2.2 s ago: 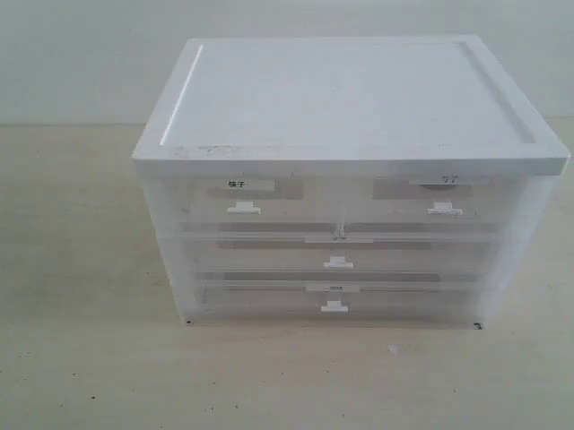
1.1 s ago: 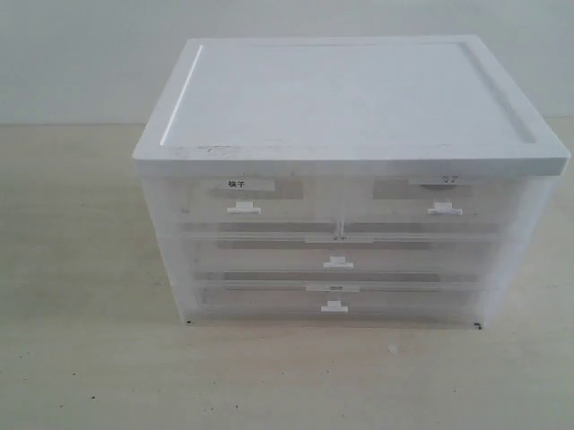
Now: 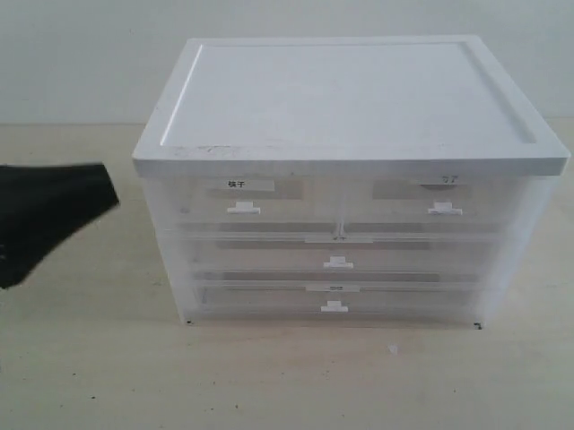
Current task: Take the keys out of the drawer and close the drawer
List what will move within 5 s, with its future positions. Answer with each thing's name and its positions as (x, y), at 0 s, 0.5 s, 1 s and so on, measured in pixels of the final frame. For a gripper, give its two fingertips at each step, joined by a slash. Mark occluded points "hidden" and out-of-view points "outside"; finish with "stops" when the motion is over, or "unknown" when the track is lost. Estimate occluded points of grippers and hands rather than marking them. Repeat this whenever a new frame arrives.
robot's left gripper: (109, 179)/(111, 184) (224, 220)/(226, 223) (224, 218)/(226, 222) (224, 218)/(226, 222) (224, 218)/(226, 222) (225, 221)/(228, 224) (226, 221)/(228, 225) (226, 221)/(228, 225) (228, 224)/(230, 228) stops
robot's right gripper: outside (464, 65)/(499, 32) outside outside outside outside outside outside outside (350, 132)/(352, 126) (447, 266)/(450, 220)

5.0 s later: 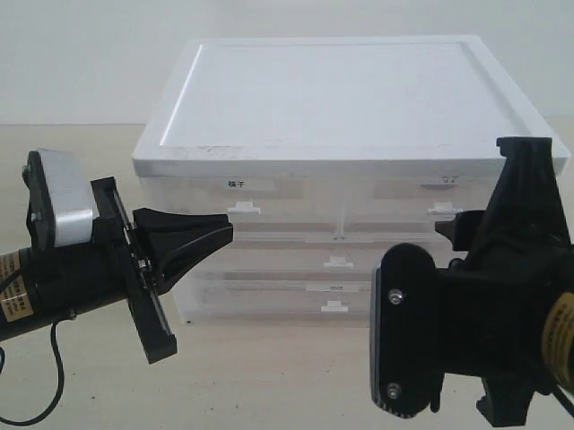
bunch of keys with blue fob: (439, 183) (439, 183) (439, 183) (439, 183) (439, 183) (439, 180) (441, 176) (456, 182) (475, 198) (485, 206) hidden
small clear plastic drawer: (432, 195) (432, 195) (432, 195) (432, 195) (432, 195) (433, 193) (434, 194) (445, 209) (462, 228) (470, 237) (472, 240)
white-topped plastic drawer cabinet: (348, 179) (348, 179) (348, 179) (348, 179) (348, 179) (348, 177) (349, 175) (353, 179) (363, 185) stops
robot's left gripper: (229, 226)/(231, 230) (229, 226)/(231, 230) (233, 231)/(235, 235) (235, 234)/(236, 238) (235, 236)/(237, 240) (236, 238)/(238, 242) (237, 239)/(238, 243) (237, 239)/(238, 243) (235, 234)/(237, 237) (254, 233)/(256, 237) (254, 233)/(256, 236)
robot's right gripper: (447, 266)/(450, 220) (447, 262)/(448, 219) (451, 251)/(456, 209) (459, 242)/(465, 201) (455, 235)/(461, 195) (447, 236)/(450, 198) (447, 207)/(447, 206) (468, 224)/(469, 223) (497, 259)/(497, 257) (514, 278)/(515, 277) (549, 258)/outside

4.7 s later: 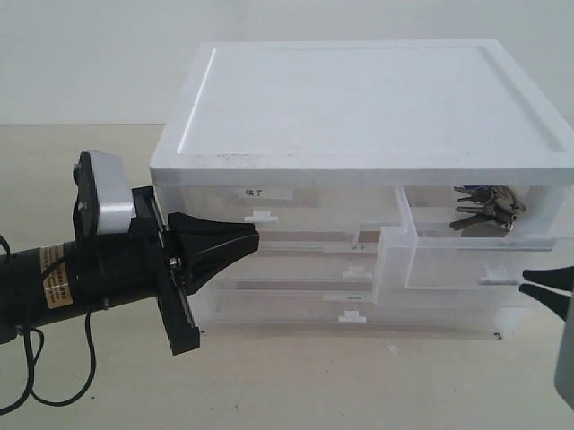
bunch of keys with blue fob: (489, 207) hidden hidden hidden hidden (502, 249) (510, 272) (502, 270) (499, 270) (498, 270) hidden
small clear plastic drawer: (472, 240) (472, 240) (474, 239) (474, 239) (465, 238) (490, 273) (495, 292) (486, 287) (481, 284) stops
robot's right gripper: (534, 286)/(534, 285) (546, 281)/(562, 212) (512, 260)/(526, 198) (507, 280)/(514, 219) (501, 256)/(501, 245) (547, 313)/(546, 305) (560, 362)/(559, 355) (543, 368)/(551, 274) (529, 302)/(565, 224) (492, 292)/(540, 236) (477, 307)/(525, 257)

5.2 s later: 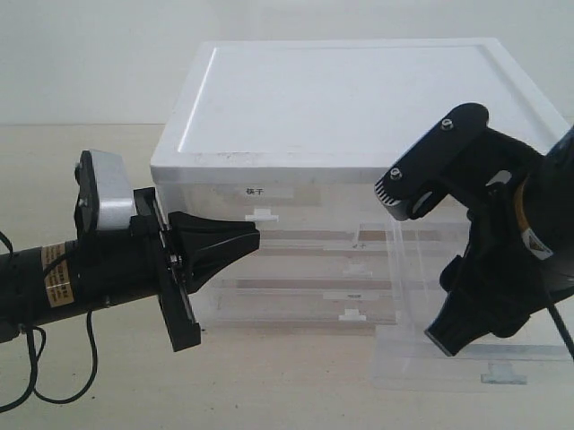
bunch of keys with blue fob: hidden (483, 279) (475, 276) (481, 279) (483, 280) (482, 276) (480, 266) (480, 183) (443, 125) (341, 172) (327, 230)
robot's left gripper: (256, 234)/(257, 237) (256, 234)/(257, 237) (256, 234)/(258, 238) (257, 238)/(259, 241) (257, 238)/(259, 241) (257, 238)/(259, 241) (257, 238)/(259, 241) (257, 238)/(259, 241) (259, 242)/(261, 246) (170, 214)/(172, 218) outside/(3, 143)
robot's right gripper: (474, 305)/(521, 255) (474, 277)/(475, 277) (455, 295)/(503, 235) (465, 289)/(523, 241) (464, 296)/(524, 251) (481, 285)/(500, 268) (486, 239)/(507, 222) (493, 153)/(516, 136) (464, 37)/(489, 21) (342, 126)/(362, 110) (317, 221)/(333, 205)

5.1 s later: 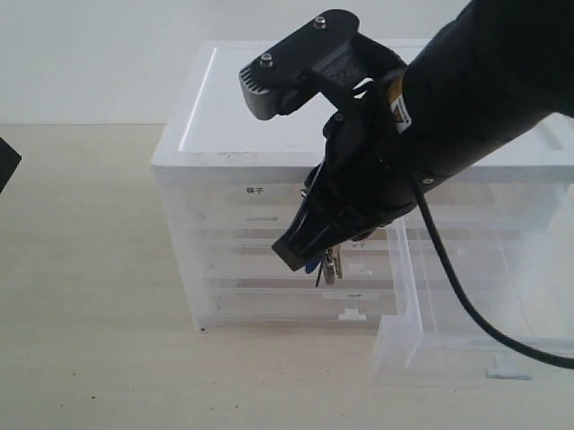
bunch of keys with blue fob: (325, 246) (325, 279) (329, 282) (331, 321) (333, 378) (333, 378) (333, 378) (333, 378) hidden (333, 378) (333, 378)
small clear plastic drawer: (480, 284) (480, 284) (480, 284) (480, 284) (480, 284) (480, 284) (480, 284) (478, 279) (474, 258) (472, 238) (479, 223)
white-topped plastic drawer cabinet: (366, 184) (366, 184) (366, 184) (366, 184) (366, 184) (366, 184) (366, 184) (366, 184) (367, 178) (368, 171) (370, 164)
robot's left gripper: outside/(3, 143) (1, 142)/(4, 144) (2, 142)/(5, 144) (2, 142)/(5, 144) (105, 238)/(108, 244) (234, 369)/(234, 377) outside (463, 405)/(465, 412) (481, 307)/(484, 314) (504, 322)/(507, 328) (498, 274)/(501, 280)
robot's right gripper: (316, 220)/(333, 205) (318, 261)/(332, 244) (320, 262)/(334, 244) (314, 266)/(344, 228) (324, 212)/(357, 176) (473, 27)/(474, 27) (485, 74)/(485, 74) (489, 67)/(490, 67) (490, 69)/(491, 69) stops

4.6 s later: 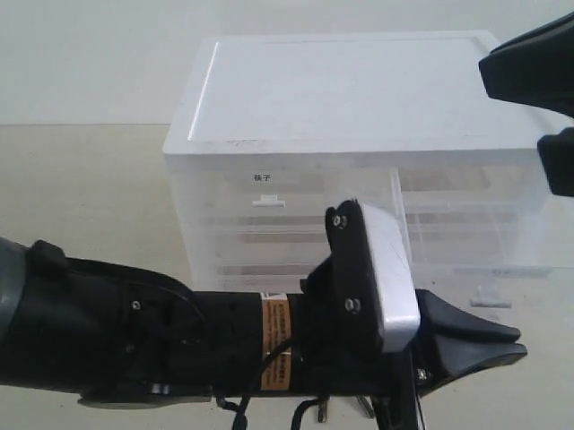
small clear plastic drawer: (472, 238) (481, 219) (489, 204) (489, 205) (489, 206) (489, 206) (489, 206) (490, 202) (491, 198) (491, 197) (428, 198)
white-topped plastic drawer cabinet: (368, 171) (370, 163) (372, 156) (372, 156) (372, 156) (372, 156) (372, 156) (373, 155) (374, 153) (374, 153) (322, 152)
robot's left gripper: (518, 345)/(521, 352) (488, 262)/(491, 267) (412, 162)/(416, 167) (178, 79)/(182, 82) (178, 79)/(182, 81) (180, 84)/(184, 86) (191, 89)/(195, 91) (193, 94)/(198, 97) (194, 96)/(198, 98) (131, 99)/(135, 100) (105, 102)/(109, 104)
robot's right gripper: (491, 70)/(492, 69) (494, 73)/(495, 73) (545, 87)/(546, 87) outside (555, 218)/(555, 218) (546, 201)/(547, 201) (568, 217)/(569, 217) (549, 190)/(549, 189) outside outside (506, 101)/(506, 101)

